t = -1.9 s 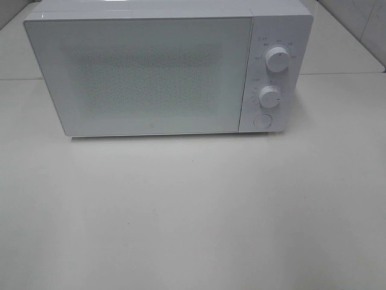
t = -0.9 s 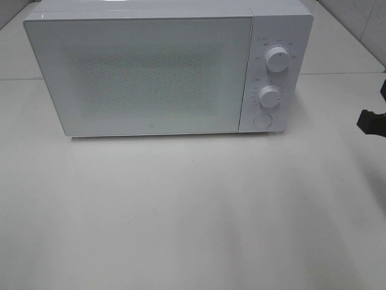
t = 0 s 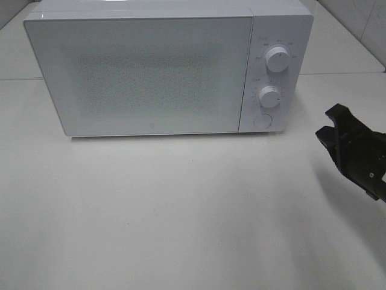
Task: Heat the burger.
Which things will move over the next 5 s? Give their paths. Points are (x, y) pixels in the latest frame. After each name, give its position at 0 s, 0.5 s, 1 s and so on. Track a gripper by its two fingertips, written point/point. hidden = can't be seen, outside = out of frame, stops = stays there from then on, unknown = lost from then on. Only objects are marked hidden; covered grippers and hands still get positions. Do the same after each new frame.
white microwave door: (146, 77) (146, 77) (146, 77) (146, 77) (146, 77) (146, 77) (146, 77) (146, 77) (145, 80) (138, 98) (104, 126)
right gripper: (324, 127)/(317, 134) (303, 114)/(301, 120) (278, 124)/(277, 130) (265, 125)/(264, 130) (261, 119)/(260, 124) (259, 118)/(258, 124) stops

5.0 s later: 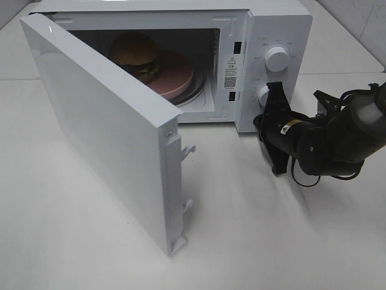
white microwave door: (104, 126) (84, 134) stops
right gripper: (257, 117)/(256, 123) (257, 117)/(256, 123) (259, 123)/(259, 128) (261, 128)/(261, 134) (263, 130)/(263, 141) (267, 117)/(272, 145) (270, 122)/(270, 147) (272, 127)/(268, 149) (273, 133)/(263, 154) (233, 121)/(227, 148) (192, 103)/(192, 134)

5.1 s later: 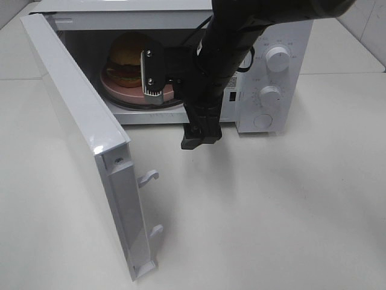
right gripper: (187, 100)/(188, 130) (174, 94)/(174, 124) (162, 85)/(162, 113) (156, 80)/(155, 107) (152, 78)/(151, 104) (151, 79)/(151, 105) (150, 81)/(150, 107) (148, 81)/(148, 107) (149, 85)/(149, 108) (149, 89)/(149, 108) (153, 93)/(153, 106)

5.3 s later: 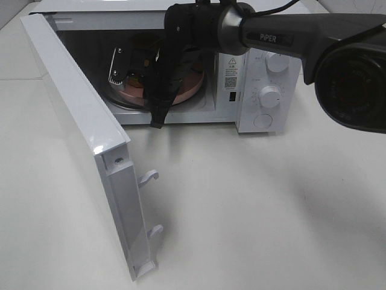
pink plate: (157, 79) (163, 83) (166, 90) (165, 95) (162, 90) (164, 88) (181, 93) (202, 100) (223, 107) (261, 115) (313, 118)
burger: (144, 61) (150, 65) (154, 72) (154, 78) (150, 69) (150, 66) (166, 71) (185, 76) (204, 82) (241, 84) (292, 85)
right gripper: (156, 95)/(156, 105) (163, 98)/(163, 108) (169, 106)/(169, 116) (175, 112)/(175, 121) (179, 106)/(179, 116) (188, 103)/(188, 114) (209, 108)/(210, 121) (234, 116)/(235, 129) (258, 123)/(259, 137) (301, 132)/(302, 147) (351, 136)/(351, 152)

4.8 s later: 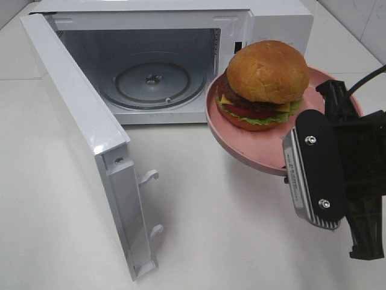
pink plate: (284, 120) (356, 117) (384, 106) hidden hidden hidden hidden hidden hidden hidden hidden
burger: (263, 85) (337, 86) (385, 91) hidden hidden hidden hidden hidden hidden hidden hidden
right gripper: (327, 137)/(328, 153) (385, 134)/(385, 151) (385, 124)/(385, 139) (385, 151)/(385, 164) (385, 167)/(385, 179) (385, 178)/(385, 191) (385, 176)/(385, 192) (383, 168)/(367, 184) (368, 172)/(369, 197) outside outside

